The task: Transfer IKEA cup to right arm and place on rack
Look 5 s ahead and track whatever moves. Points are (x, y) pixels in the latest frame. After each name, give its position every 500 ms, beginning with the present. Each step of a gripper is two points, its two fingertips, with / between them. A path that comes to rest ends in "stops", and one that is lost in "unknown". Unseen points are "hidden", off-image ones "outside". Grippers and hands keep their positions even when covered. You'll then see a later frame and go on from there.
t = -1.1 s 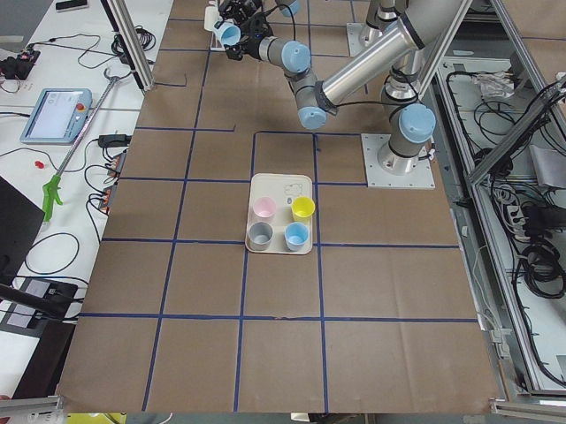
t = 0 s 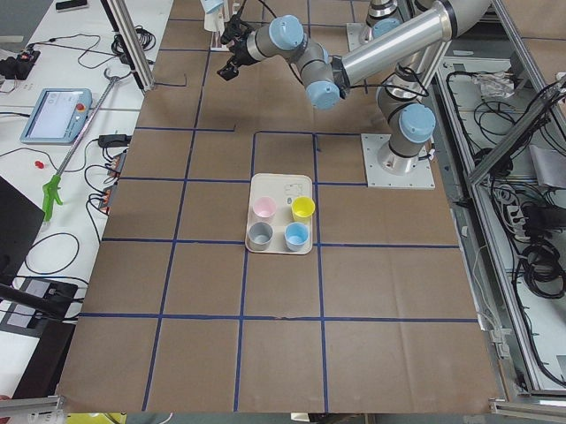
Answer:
robot's left gripper: (221, 76)/(230, 55) (246, 74)/(249, 55) (263, 73)/(264, 56) (263, 74)/(265, 56) (261, 69)/(263, 52) stops

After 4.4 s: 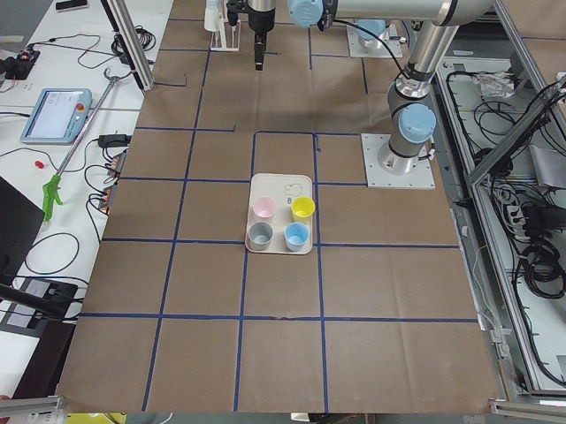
robot's right gripper: outside outside outside outside outside (277, 3)/outside (278, 1)/outside outside outside outside (283, 0)/outside

